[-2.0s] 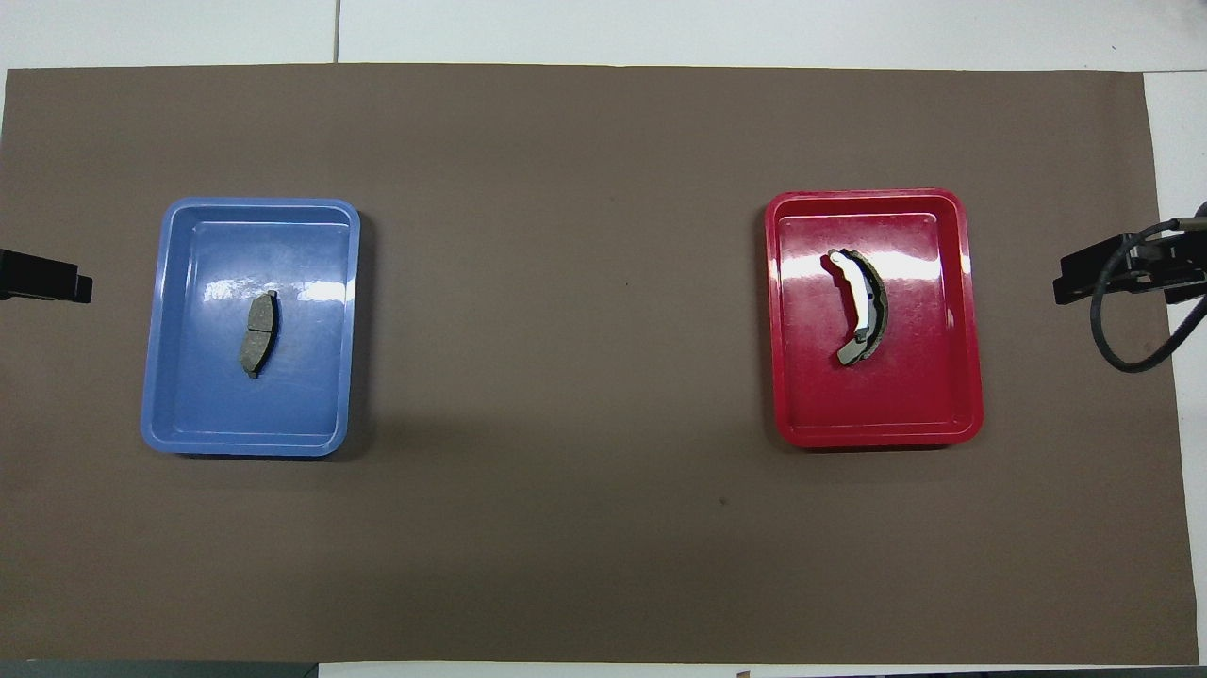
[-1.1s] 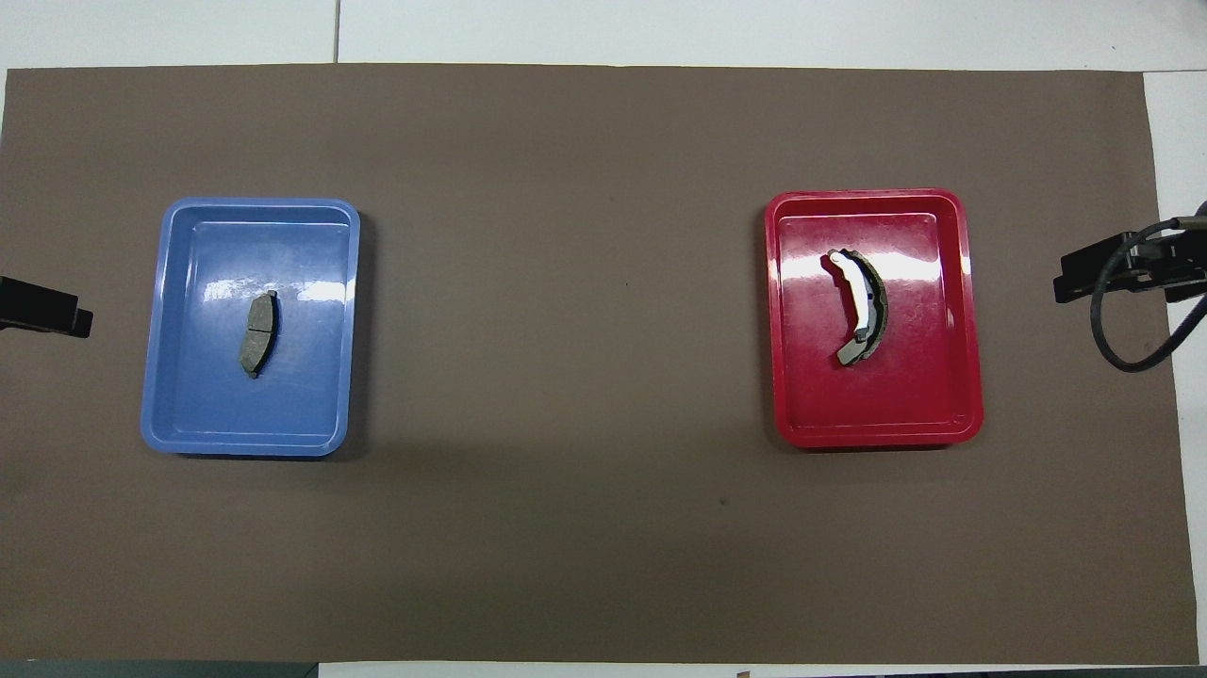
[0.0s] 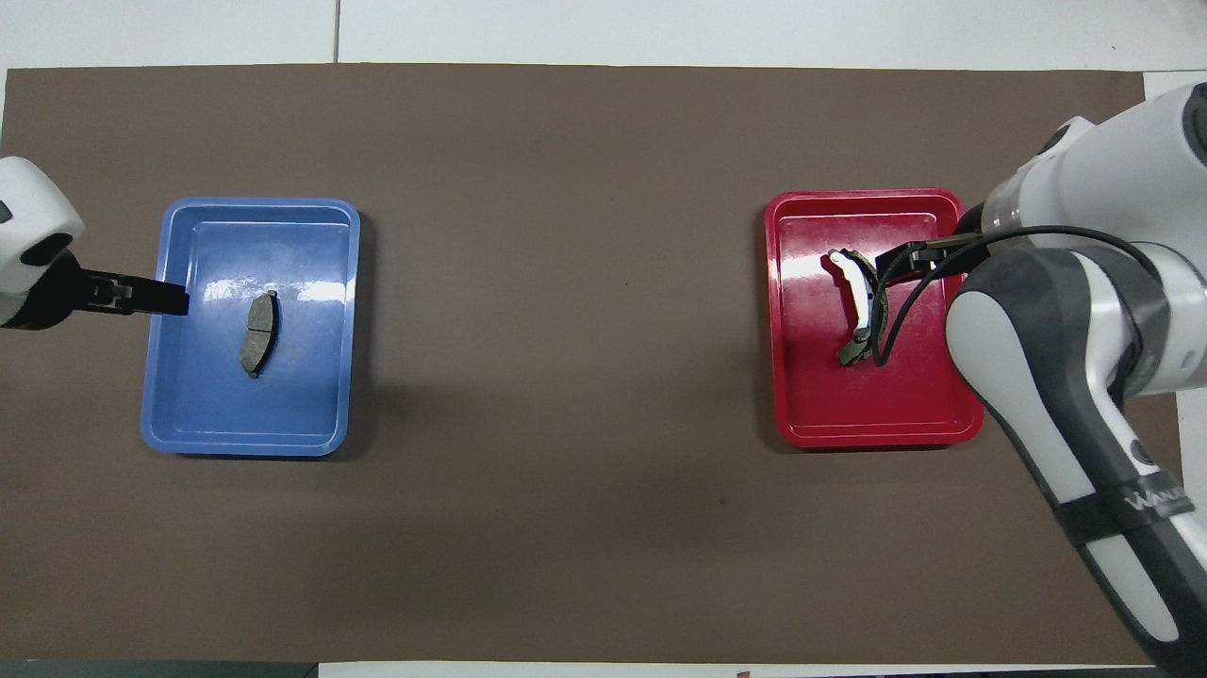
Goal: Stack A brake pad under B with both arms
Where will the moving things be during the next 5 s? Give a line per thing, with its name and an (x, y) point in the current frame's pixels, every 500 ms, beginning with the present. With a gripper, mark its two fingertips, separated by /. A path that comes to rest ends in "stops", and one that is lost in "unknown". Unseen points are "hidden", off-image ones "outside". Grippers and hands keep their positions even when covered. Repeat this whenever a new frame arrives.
small dark grey brake pad: (258, 333) (258, 333) (258, 333) (258, 333) (258, 330) (254, 306) (258, 271) hidden hidden hidden hidden
curved silver brake shoe: (860, 305) (860, 305) (860, 305) (860, 305) (860, 305) (861, 304) (866, 298) (876, 284) (893, 273) (905, 270) (905, 271)
robot's left gripper: (174, 301)/(85, 295) (243, 331)/(169, 326) (279, 334)/(213, 330) (287, 333)/(235, 330) (273, 330)/(245, 327) (246, 303)/(216, 300) (350, 264)/(318, 268) (520, 310)/(487, 316) (606, 336)/(577, 341) (639, 349)/(610, 353) (638, 350)/(610, 353)
robot's right gripper: (970, 269)/(890, 278) (925, 295)/(855, 303) (906, 307)/(847, 313) (898, 308)/(850, 313) (894, 309)/(853, 314) (888, 310)/(854, 314) (887, 304)/(858, 308) (897, 285)/(867, 288) (921, 274)/(890, 277) stops

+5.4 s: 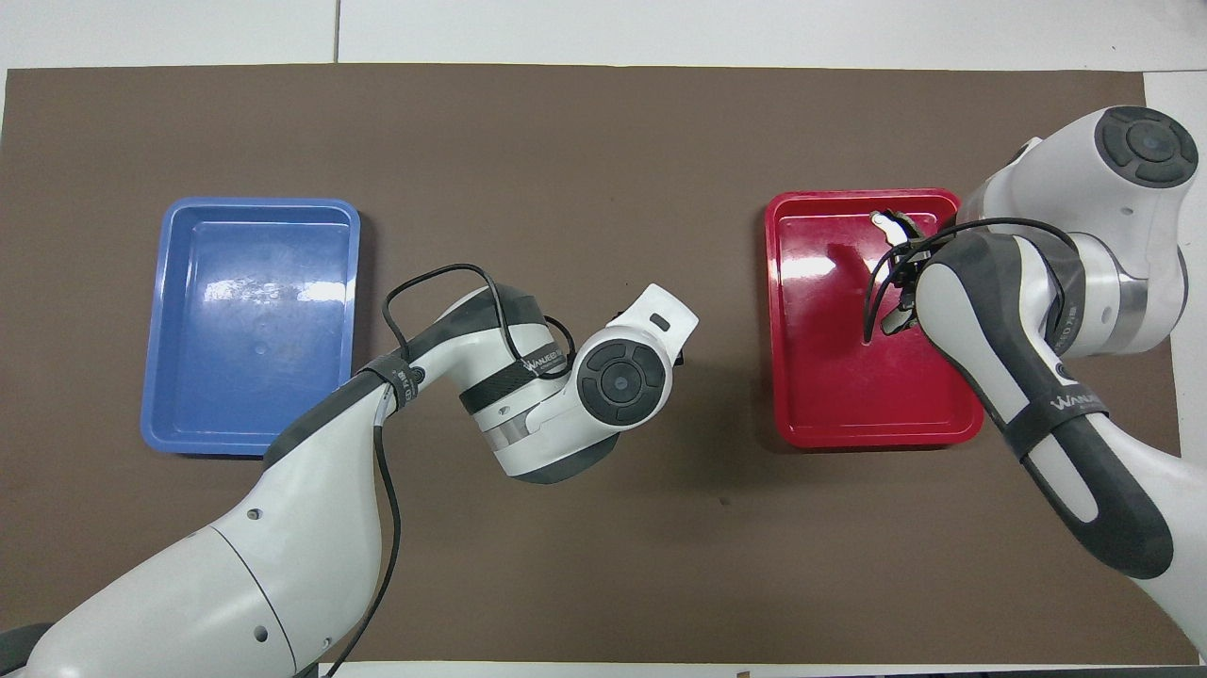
curved silver brake shoe: (905, 271) (907, 269) (882, 269) (793, 282) (689, 311) (645, 328) (637, 338) (633, 349) (627, 357) stops
robot's left gripper: (637, 348)/(608, 352) (624, 302)/(558, 314) (495, 280)/(409, 284) (212, 251)/(108, 259) (131, 261)/(24, 272) (141, 262)/(33, 272) (139, 268)/(32, 279) (139, 270)/(32, 281) (138, 271)/(31, 282) (133, 274)/(27, 285) (136, 281)/(31, 293)
robot's right gripper: (930, 277)/(899, 280) (934, 274)/(903, 277) (927, 273)/(895, 277) (819, 284)/(787, 290) (713, 312)/(681, 316) (667, 326)/(637, 329) (663, 337)/(633, 342) (659, 348)/(630, 352) (655, 358)/(626, 362) (657, 358)/(625, 363) (675, 340)/(609, 350)

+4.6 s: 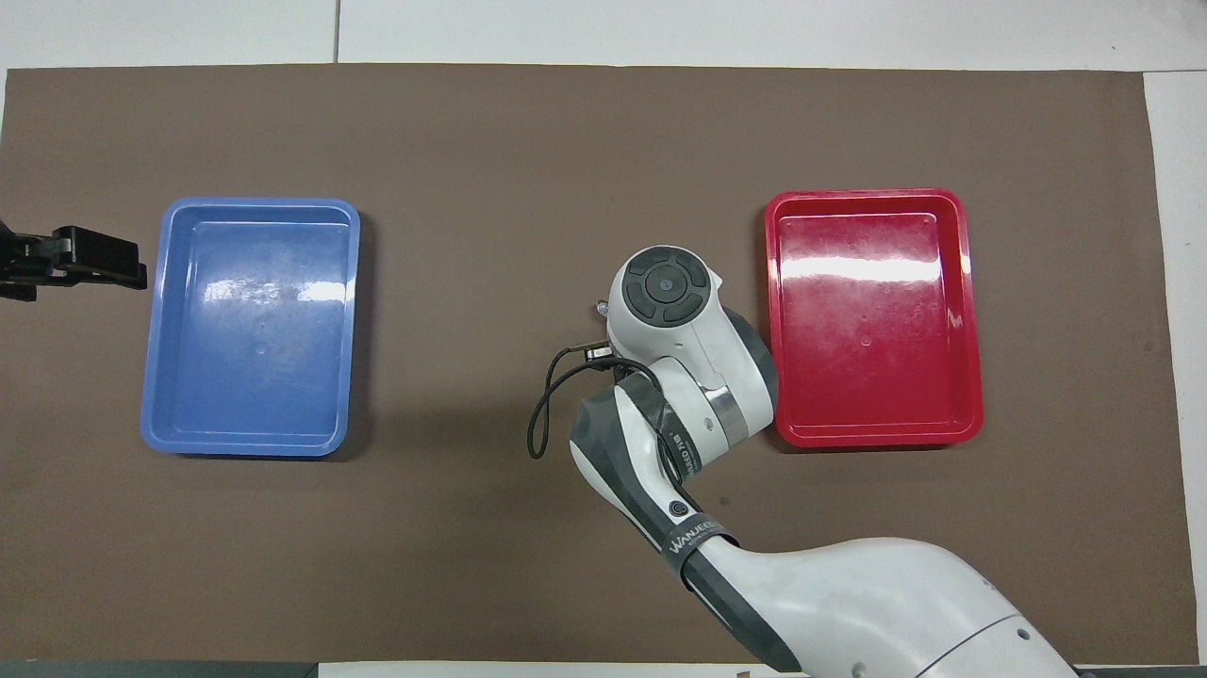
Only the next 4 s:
robot's left gripper: (132, 274)/(27, 286) (138, 281)/(33, 293) (140, 287)/(34, 298) (147, 286)/(42, 297) (152, 291)/(48, 301) (155, 294)/(52, 304) stops
robot's right gripper: (658, 358)/(624, 363) (681, 332)/(613, 340) (853, 282)/(772, 286) (1037, 305)/(944, 310) (1127, 330)/(1022, 335) (1137, 328)/(1034, 331) (1164, 315)/(1058, 315) (1181, 311)/(1074, 309) (1205, 308)/(1098, 308)

